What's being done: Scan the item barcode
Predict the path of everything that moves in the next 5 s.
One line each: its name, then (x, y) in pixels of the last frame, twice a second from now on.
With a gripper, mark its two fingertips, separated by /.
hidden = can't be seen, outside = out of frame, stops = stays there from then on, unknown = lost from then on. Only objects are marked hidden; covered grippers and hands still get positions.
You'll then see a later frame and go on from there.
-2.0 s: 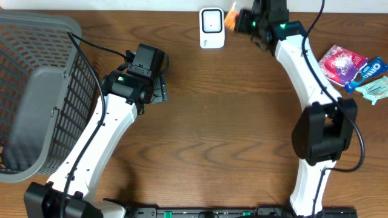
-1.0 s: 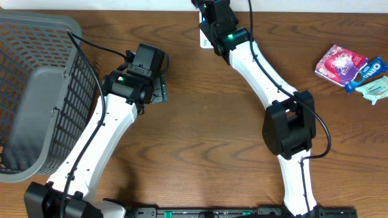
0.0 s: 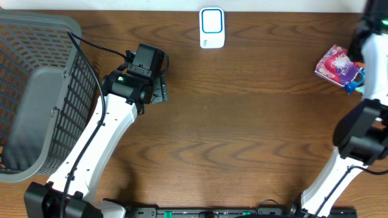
small orange and white packet: (365, 65) (369, 72) (373, 80) (375, 82) stops
right gripper: (360, 62)/(372, 67) (363, 68)/(377, 75) (366, 73)/(383, 83) (356, 84)/(376, 91) (337, 98)/(361, 100) (318, 113)/(346, 109) (295, 114)/(326, 111) (275, 128)/(309, 124) (267, 125)/(301, 121) (270, 124)/(305, 120) (273, 126)/(308, 120)

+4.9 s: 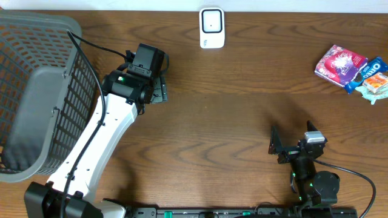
left gripper: (129, 92)/(159, 94) (129, 92)/(159, 94) (129, 92)/(159, 94) (127, 92)/(158, 94) (125, 100)/(156, 102) (122, 113)/(153, 115) (119, 126)/(150, 128) (116, 125)/(147, 128) (113, 121)/(144, 124) (111, 121)/(141, 124) (109, 121)/(139, 124)

